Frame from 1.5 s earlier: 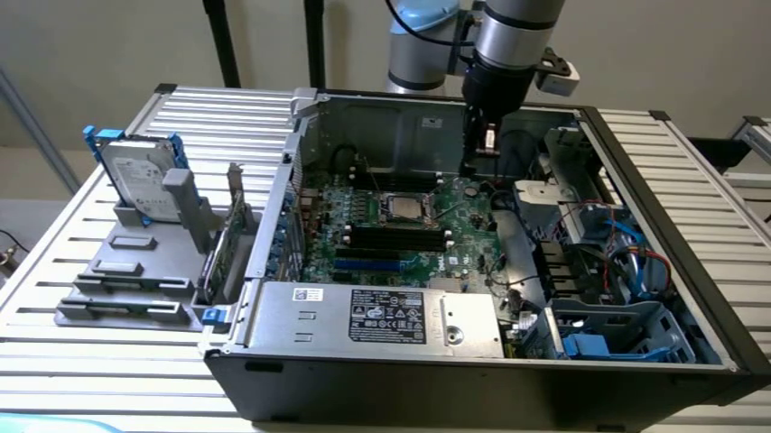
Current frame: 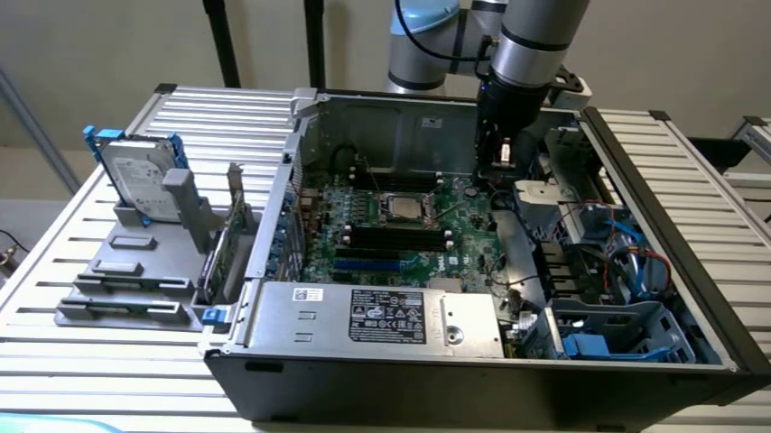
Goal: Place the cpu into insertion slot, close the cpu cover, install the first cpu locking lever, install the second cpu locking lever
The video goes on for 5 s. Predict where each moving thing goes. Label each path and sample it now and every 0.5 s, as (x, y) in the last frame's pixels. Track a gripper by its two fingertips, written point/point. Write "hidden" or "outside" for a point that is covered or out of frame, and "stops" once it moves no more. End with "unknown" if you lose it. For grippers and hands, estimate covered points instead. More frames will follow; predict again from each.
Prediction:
metal cpu locking lever: (448, 210) (448, 210) (448, 210) (448, 210) (448, 210) (444, 207) (440, 203) (434, 201) (429, 200) (425, 201) (421, 201)
gripper: (478, 186)/(478, 186) (476, 191)/(476, 190) (475, 193)/(475, 192) (472, 193)/(472, 192) (463, 191)/(463, 191) (457, 190)/(457, 190) (451, 190)/(451, 189) (445, 189)/(445, 188) (438, 189)/(438, 188) (430, 189)/(430, 189) (422, 190)/(422, 189)

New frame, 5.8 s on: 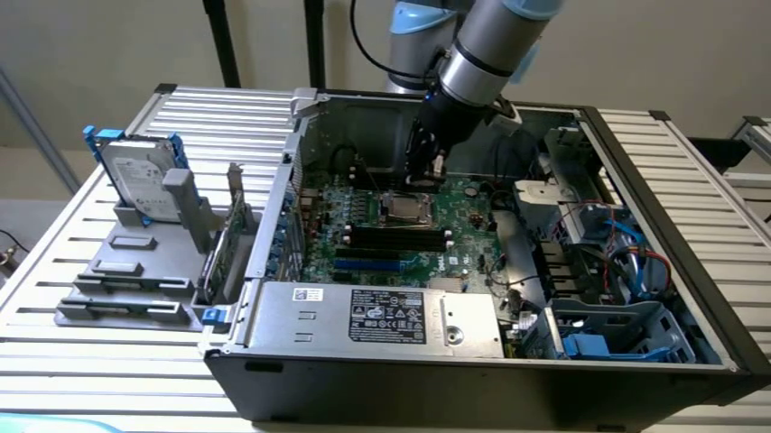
metal cpu locking lever: (416, 202) (413, 205) (411, 208) (409, 211) (407, 213) (407, 214) stops
gripper: (404, 191)/(404, 191) (392, 194)/(392, 194) (386, 198)/(386, 197) (384, 202)/(384, 201) (383, 205)/(383, 205) (382, 208)/(382, 208) (382, 208)/(382, 208) (381, 203)/(380, 203) (374, 199)/(374, 198) (367, 196)/(367, 196) (367, 196)/(367, 196)

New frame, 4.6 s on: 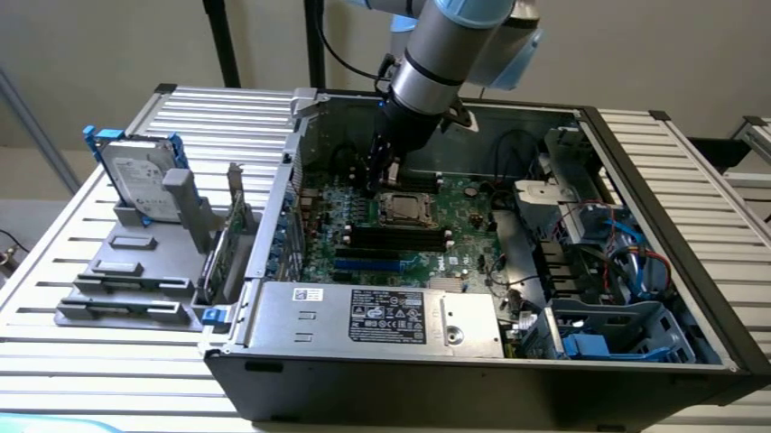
gripper: (367, 196)/(367, 196) (367, 196)/(367, 196) (367, 196)/(367, 196) (367, 196)/(367, 196) (366, 192)/(366, 191) (362, 190)/(362, 189) (359, 188)/(359, 188) (358, 187)/(358, 187) (358, 186)/(358, 185) (357, 181)/(358, 181) (356, 176)/(356, 175)

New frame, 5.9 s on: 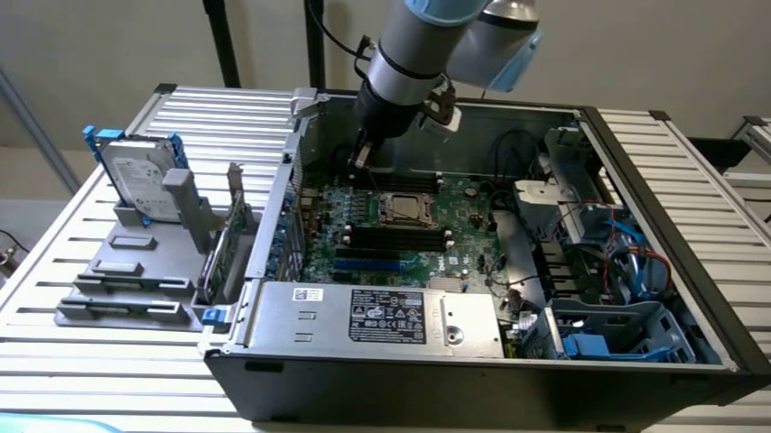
metal cpu locking lever: (373, 178) (373, 178) (373, 178) (373, 178) (373, 178) (373, 178) (373, 178) (377, 177) (381, 176) (386, 177) (392, 179)
gripper: (356, 174)/(356, 173) (356, 173)/(356, 173) (354, 172)/(355, 172) (353, 171)/(353, 171) (354, 170)/(354, 170) (355, 168)/(355, 168) (357, 166)/(357, 166) (359, 165)/(359, 165) (371, 165)/(371, 165) (385, 166)/(385, 166) (390, 168)/(391, 168)

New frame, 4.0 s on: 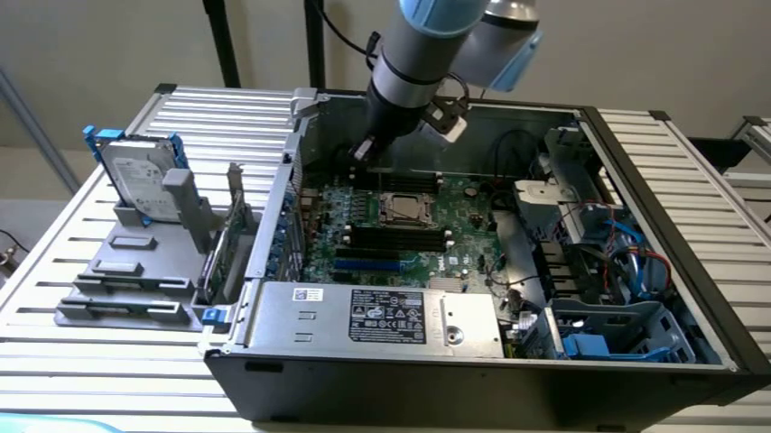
metal cpu locking lever: (381, 176) (386, 177) (392, 179) (397, 181) (399, 183) (401, 187) stops
gripper: (371, 165)/(371, 165) (385, 166)/(385, 166) (390, 168)/(391, 168) (389, 173)/(390, 172) (387, 177)/(388, 177) (387, 181)/(387, 181) (386, 185)/(386, 184) (386, 185)/(386, 185) (387, 187)/(387, 186) stops

